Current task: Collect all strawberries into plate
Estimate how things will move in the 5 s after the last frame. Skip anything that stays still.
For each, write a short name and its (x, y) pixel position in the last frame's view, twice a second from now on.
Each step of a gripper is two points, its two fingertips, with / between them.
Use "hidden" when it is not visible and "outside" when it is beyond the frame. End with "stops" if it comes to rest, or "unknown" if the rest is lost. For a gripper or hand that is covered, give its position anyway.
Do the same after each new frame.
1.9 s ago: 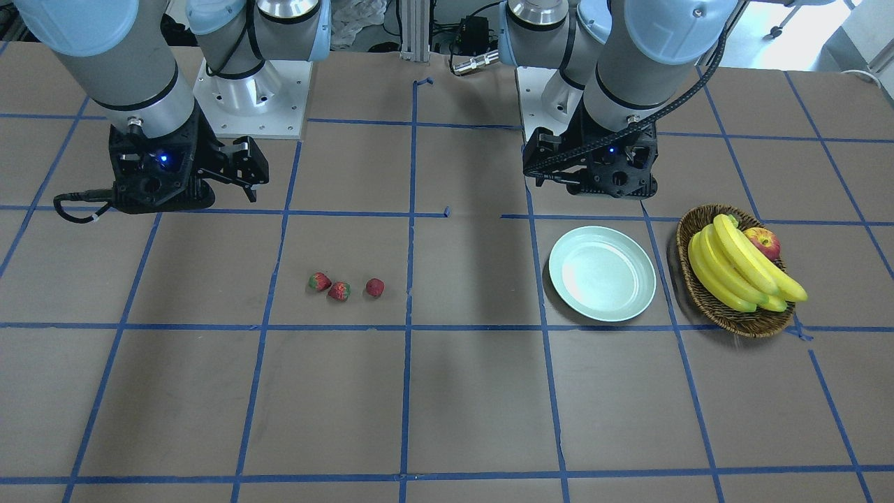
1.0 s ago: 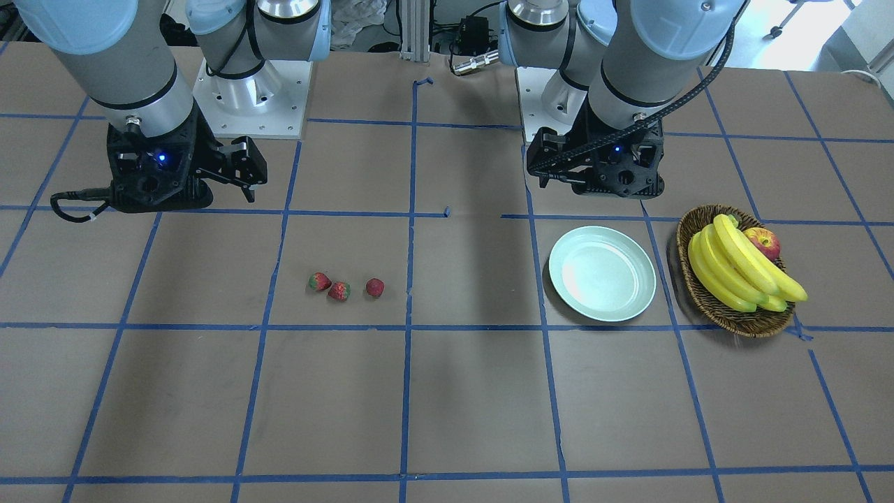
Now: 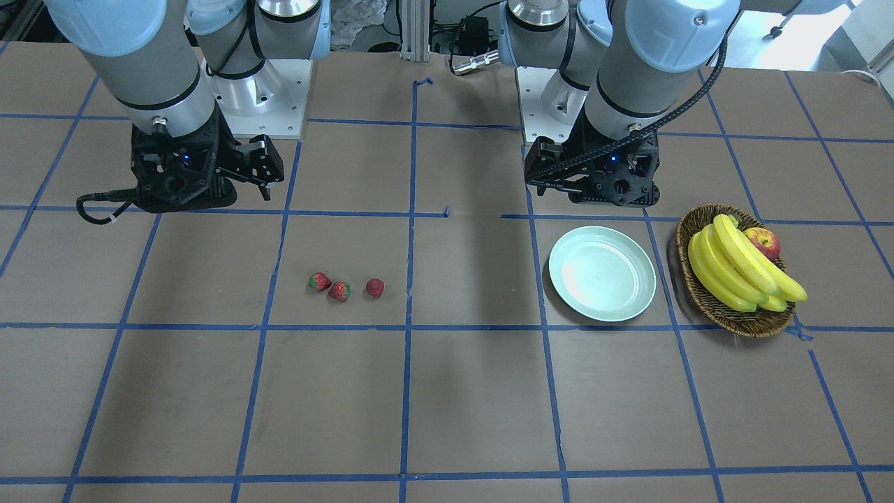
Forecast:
dark red strawberry: (374, 288) (374, 288) (374, 288) hidden hidden (374, 288) hidden hidden hidden hidden (413, 278)
robot's left gripper: (604, 195)/(542, 192) (603, 197)/(541, 194) (602, 198)/(541, 195) (600, 200)/(539, 198) (598, 203)/(538, 201) (595, 204)/(536, 202) (594, 204)/(535, 202) (594, 205)/(535, 203) (595, 207)/(536, 204) (599, 211)/(539, 208) (636, 218)/(577, 219)
robot's right gripper: (266, 196)/(196, 203) (294, 208)/(226, 219) (350, 238)/(288, 253) (396, 269)/(342, 284) (399, 277)/(353, 292) (398, 278)/(357, 292) (396, 278)/(357, 291) (395, 280)/(359, 293) (386, 288)/(370, 293) (390, 291)/(372, 298) (420, 278)/(404, 285)

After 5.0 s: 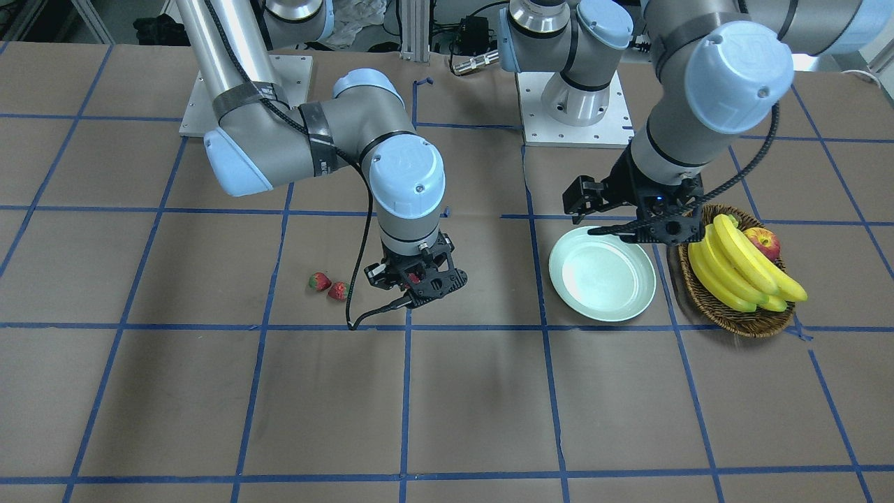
dark red strawberry: (413, 278) hidden hidden (455, 278) stops
robot's left gripper: (635, 218)/(576, 219) (650, 223)/(593, 223) (646, 224)/(590, 224) (646, 225)/(590, 224) (648, 230)/(591, 230) stops
robot's right gripper: (419, 278)/(403, 286) (449, 276)/(435, 284) (463, 272)/(448, 281) (465, 260)/(431, 280) (403, 270)/(353, 287) (362, 270)/(316, 295) (368, 265)/(330, 295) (364, 273)/(332, 300) (351, 284)/(338, 295) (359, 293)/(344, 303) (408, 287)/(393, 296)

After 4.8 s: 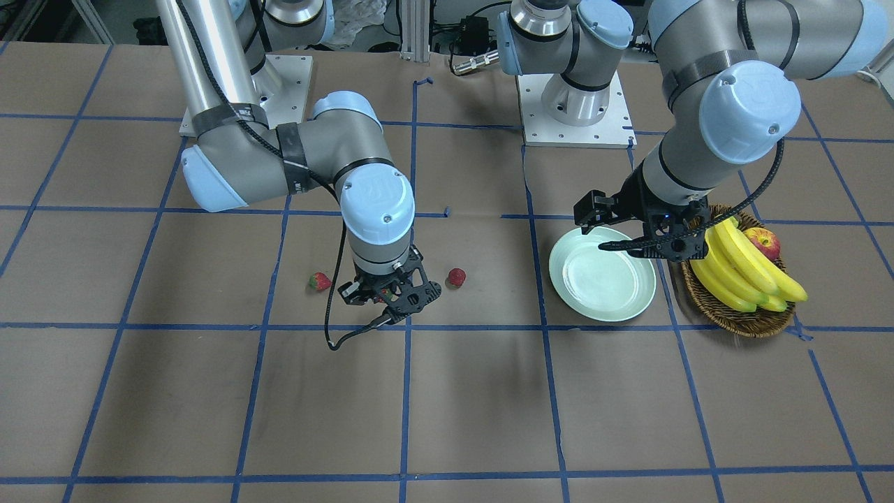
red strawberry with green top: (319, 282) (319, 282) (319, 282) hidden hidden hidden hidden hidden hidden (375, 284) (441, 275)
robot's right gripper: (390, 290)/(375, 299) (435, 289)/(421, 298) (448, 287)/(428, 300) (441, 275)/(398, 300) (361, 279)/(310, 303) (339, 266)/(294, 291) (341, 267)/(300, 290) (330, 277)/(313, 287) (333, 291)/(316, 301) (402, 277)/(383, 287) (480, 262)/(464, 271)

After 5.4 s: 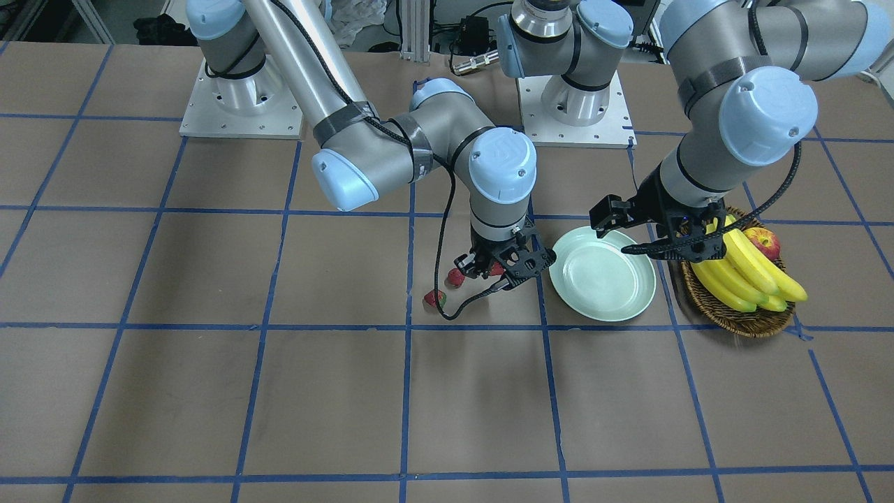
red strawberry with green top: (494, 268) (494, 277) (495, 286) (499, 296) stops
robot's left gripper: (654, 232)/(600, 234) (654, 232)/(599, 233) (652, 232)/(598, 233) (655, 234)/(600, 235) (656, 232)/(599, 234) (645, 238)/(585, 241) (632, 242)/(572, 243) (632, 241)/(572, 243) (606, 247)/(548, 247) (571, 275)/(519, 274) (539, 292)/(495, 289)
robot's right gripper: (499, 265)/(484, 274) (497, 272)/(483, 281) (509, 264)/(474, 287) (487, 247)/(440, 271) (394, 215)/(332, 231) (300, 199)/(228, 205) (264, 200)/(190, 206) stops

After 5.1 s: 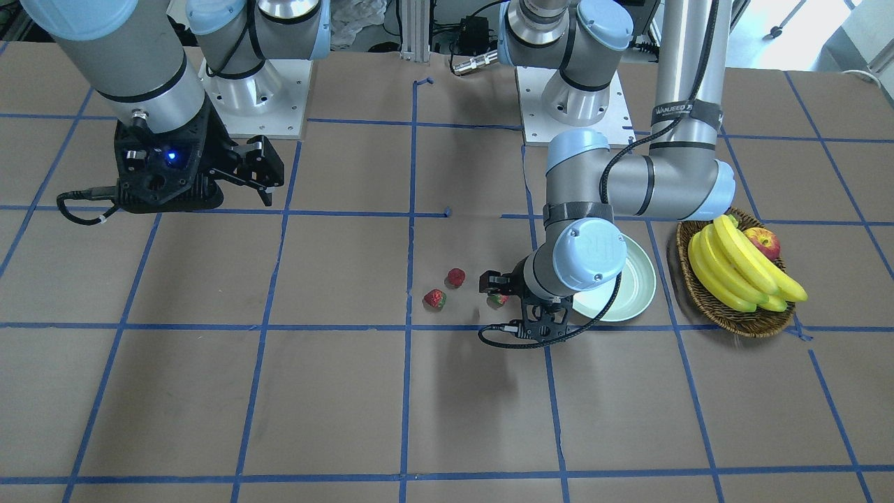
red strawberry with green top: (499, 296) hidden hidden hidden hidden hidden hidden hidden (629, 261) stops
robot's left gripper: (534, 293)/(491, 290) (521, 293)/(483, 290) (511, 293)/(494, 291) (555, 287)/(536, 285) (617, 273)/(599, 270) (651, 267)/(628, 262) (650, 275)/(604, 268) (581, 278)/(534, 276) (513, 271)/(468, 269) (487, 280)/(444, 276) (477, 279)/(438, 274)

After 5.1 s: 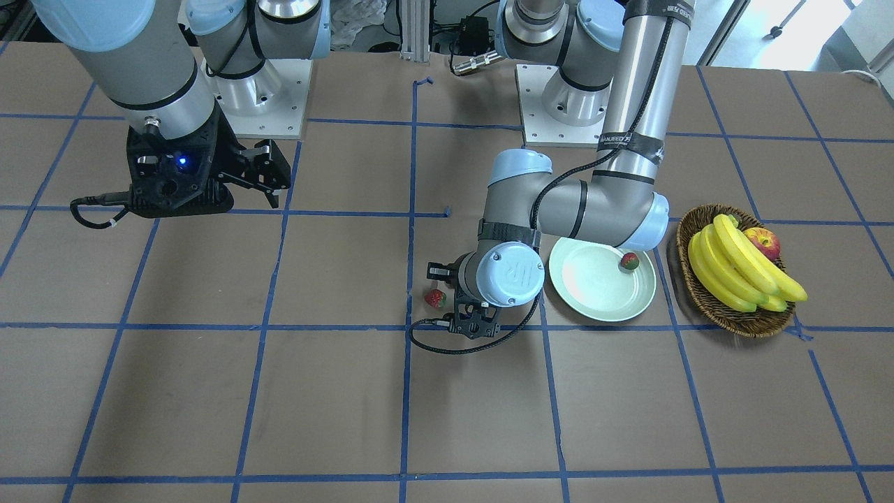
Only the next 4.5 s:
robot's left gripper: (473, 278)/(440, 274) (464, 279)/(448, 277) (491, 284)/(474, 281) (577, 272)/(560, 267) (617, 265)/(601, 260) (630, 273)/(587, 261) (577, 285)/(528, 278) (493, 290)/(446, 289) (459, 294)/(416, 296) (445, 298)/(427, 299)

